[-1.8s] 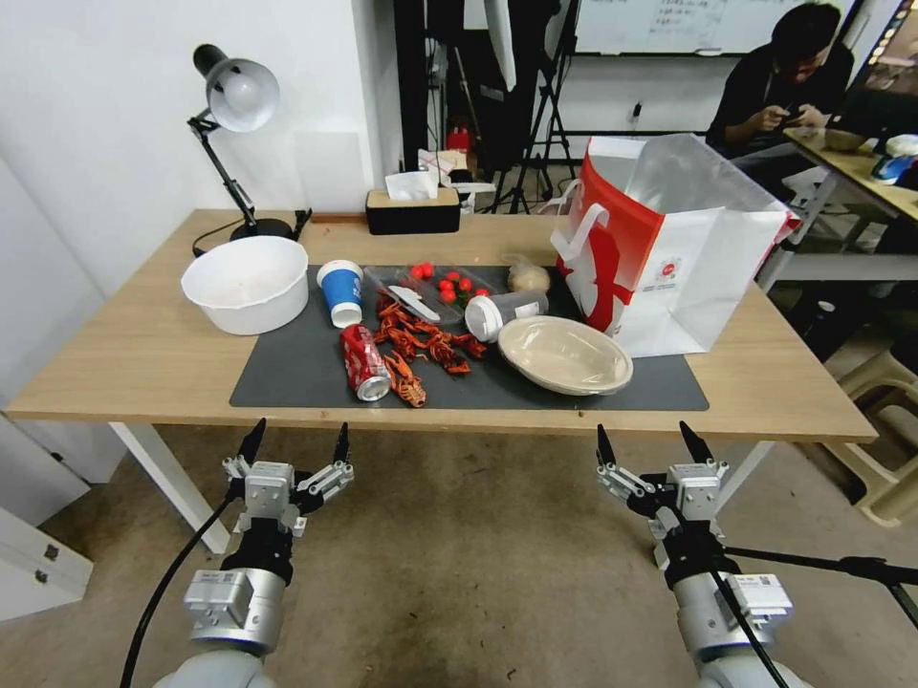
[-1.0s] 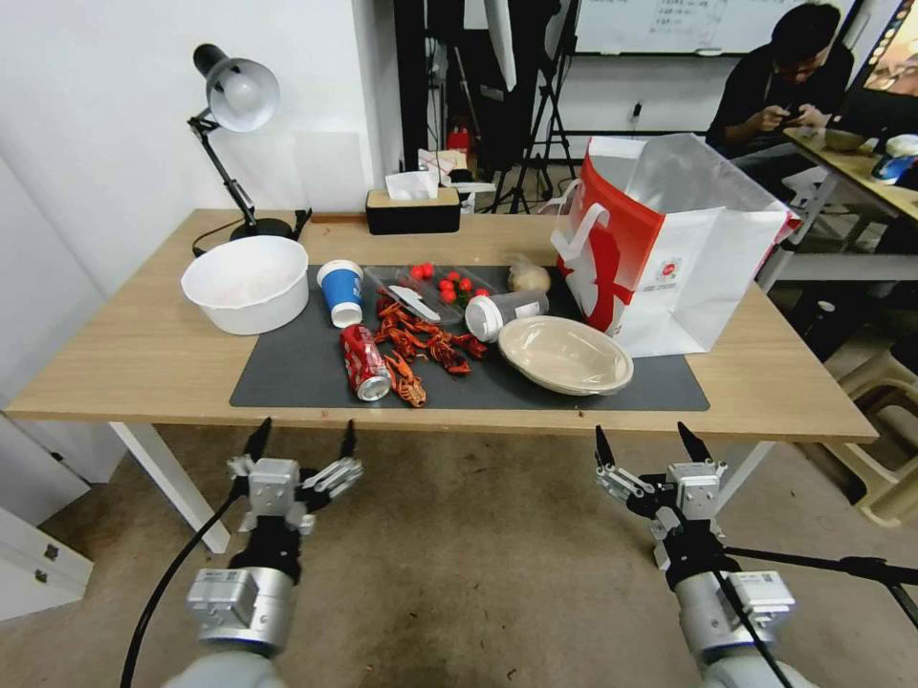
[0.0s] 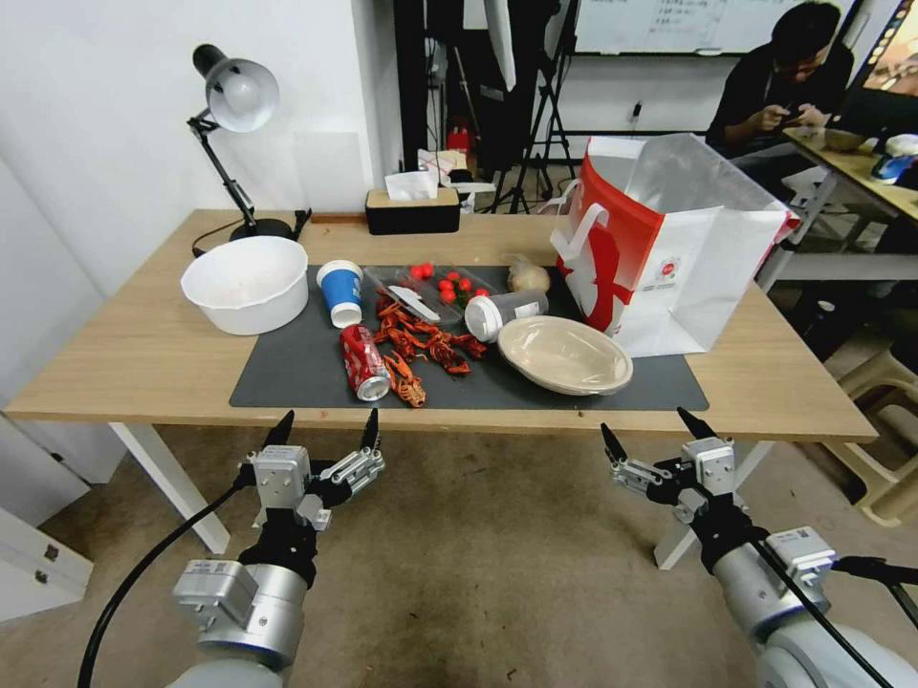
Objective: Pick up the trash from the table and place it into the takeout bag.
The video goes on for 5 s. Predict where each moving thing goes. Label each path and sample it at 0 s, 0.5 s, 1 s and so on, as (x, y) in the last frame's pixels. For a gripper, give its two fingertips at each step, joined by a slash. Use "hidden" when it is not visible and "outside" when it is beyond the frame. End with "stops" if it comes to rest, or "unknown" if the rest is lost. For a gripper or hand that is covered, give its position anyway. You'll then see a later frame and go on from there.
beige oval paper plate: (565, 355) (565, 355) (565, 355) (564, 354) (562, 352) (560, 349) (598, 285) (663, 179) (720, 136) hidden hidden
robot's right gripper: (676, 411)/(602, 427) (672, 415)/(600, 429) (642, 400)/(605, 368) (627, 403)/(604, 360) (615, 390)/(597, 354) (607, 384)/(602, 370) (623, 351)/(622, 351) (693, 238)/(691, 238) (785, 142)/(783, 142) (788, 152)/(750, 149) (808, 159)/(730, 155)

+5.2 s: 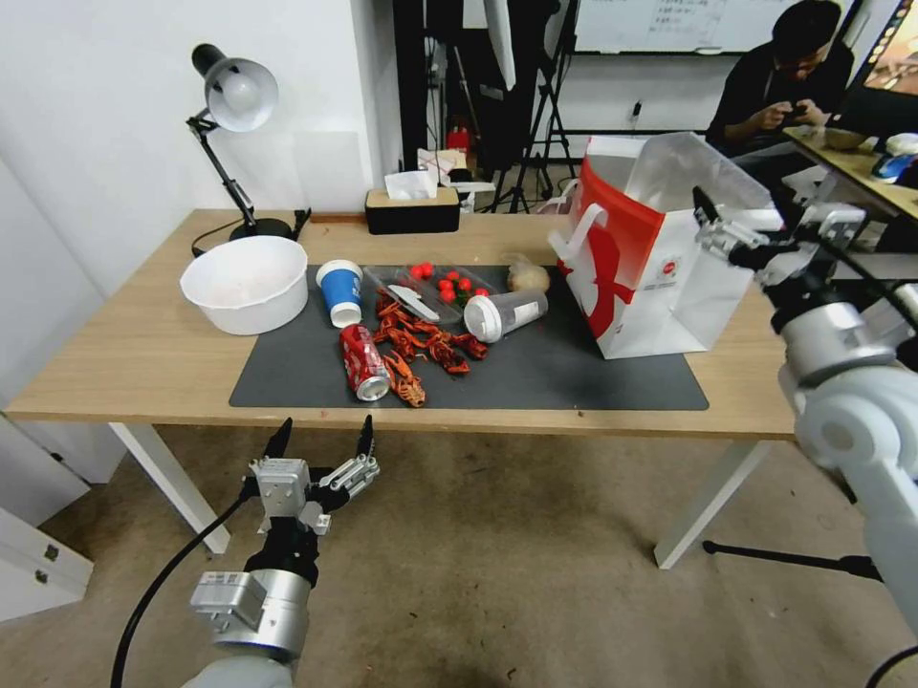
robot's left gripper: (295, 421)/(371, 418) (292, 422)/(367, 420) (287, 428)/(362, 428) (285, 436)/(359, 436) (283, 436)/(357, 435) (280, 437)/(355, 436) (279, 441)/(353, 439) (280, 446)/(354, 443) (286, 451)/(358, 448) stops
robot's right gripper: (789, 173)/(712, 171) (727, 301)/(655, 306) (704, 409)/(635, 414) (695, 431)/(628, 436) (671, 407)/(602, 412) (618, 360)/(552, 365) (565, 311)/(505, 309) (538, 271)/(478, 274) (532, 286)/(474, 285) (526, 291)/(469, 296) (528, 298)/(472, 307)

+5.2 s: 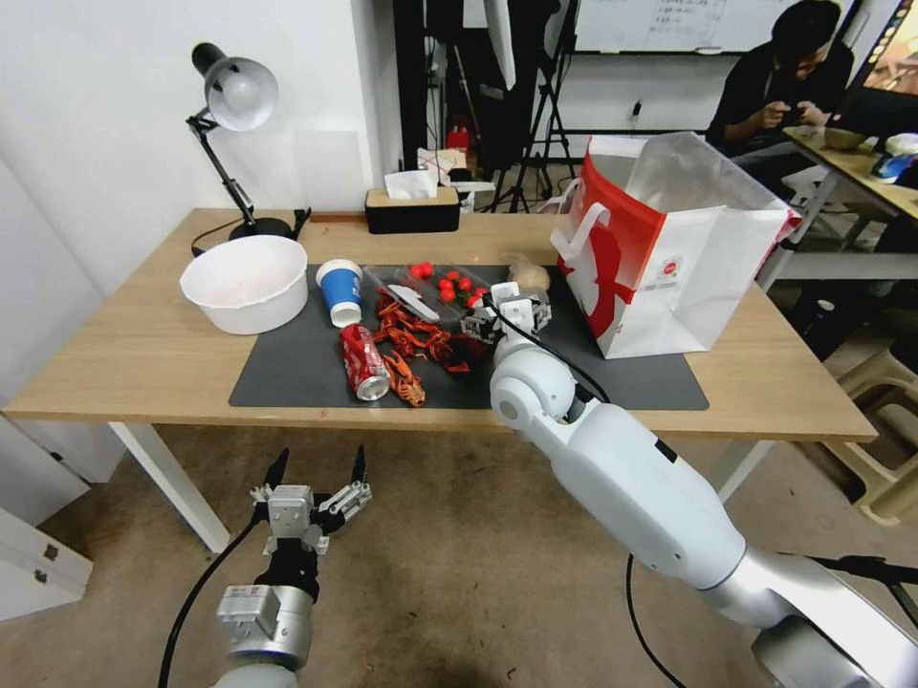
clear plastic cup with white lid: (505, 314) (506, 312) (508, 307) (510, 298) (510, 285) (502, 278) (504, 204) (596, 109) (655, 81) (635, 140) hidden
robot's right gripper: (528, 301)/(472, 310) (528, 310)/(473, 320) (523, 313)/(479, 320) (505, 319)/(492, 322) (498, 311)/(492, 312) (491, 305)/(486, 306) (490, 242)/(484, 243) (606, 76)/(601, 74) (669, 82)/(666, 79) (684, 119)/(662, 93) (674, 149)/(626, 110)

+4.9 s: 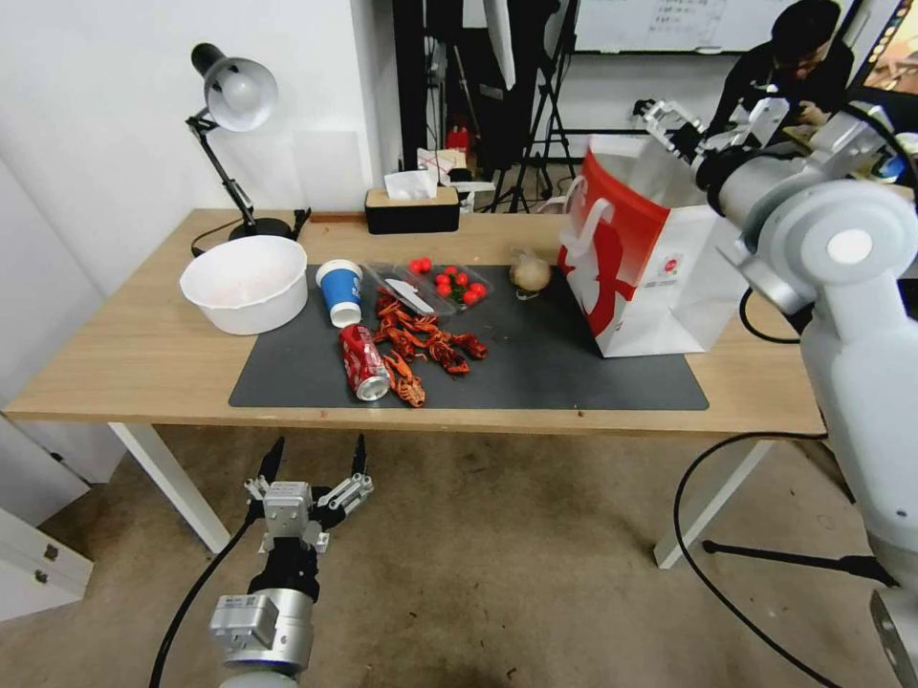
robot's right gripper: (682, 144)/(640, 101) (671, 165)/(599, 172) (676, 236)/(599, 256) (675, 341)/(601, 354) (668, 418)/(596, 429) (663, 438)/(594, 447) (654, 438)/(586, 448) (601, 374)/(536, 388) (560, 321)/(499, 333) (552, 292)/(492, 296) (551, 273)/(494, 272)

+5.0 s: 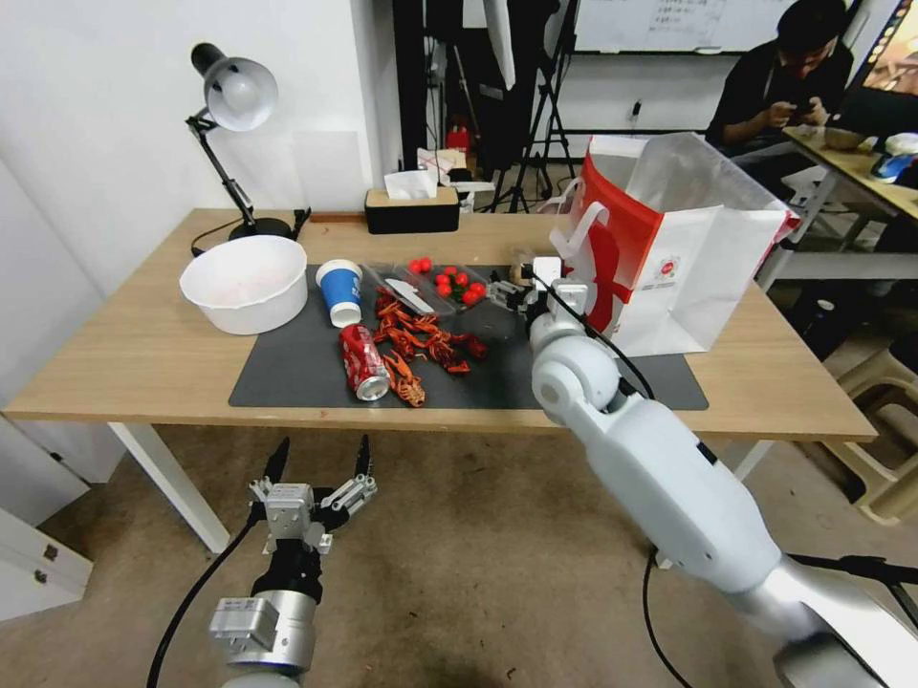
bun in clear plastic wrap: (529, 272) hidden hidden hidden hidden hidden hidden hidden hidden (516, 264) (555, 224)
robot's right gripper: (551, 273)/(494, 272) (538, 263)/(485, 256) (547, 249)/(495, 246) (547, 251)/(496, 247) (559, 254)/(509, 250) (558, 265)/(510, 262) (561, 271)/(513, 268) (554, 278)/(512, 274) (540, 275)/(523, 274) (536, 272)/(532, 272) (518, 269)/(513, 270)

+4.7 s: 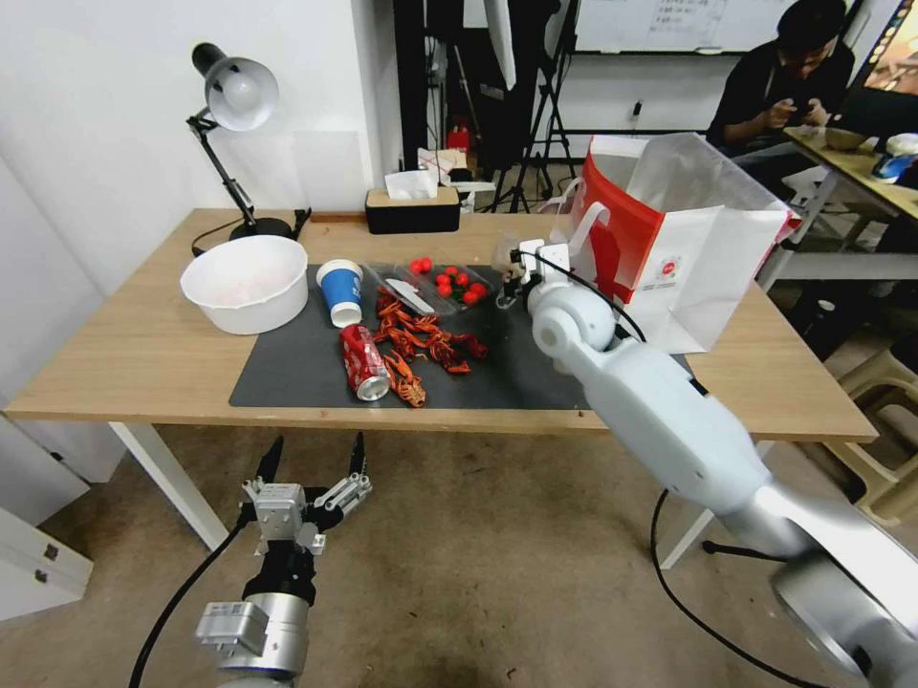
bun in clear plastic wrap: (516, 264) (580, 197) (652, 136) (701, 114) (699, 130) hidden hidden hidden hidden hidden hidden
robot's left gripper: (290, 441)/(364, 438) (282, 439)/(358, 435) (289, 437)/(365, 433) (286, 437)/(363, 434) (284, 435)/(362, 433) (282, 432)/(361, 430) (280, 431)/(359, 428) (279, 429)/(359, 426) (280, 426)/(360, 423) (277, 428)/(356, 422) (283, 409)/(352, 397)
robot's right gripper: (535, 267)/(531, 267) (516, 282)/(511, 283) (687, 102)/(680, 103) (705, 133)/(699, 133) (732, 153)/(685, 148) (740, 157)/(665, 148) (722, 148)/(642, 148) (735, 235)/(651, 248) (732, 371)/(658, 375) (703, 440)/(635, 443) (690, 452)/(623, 457)

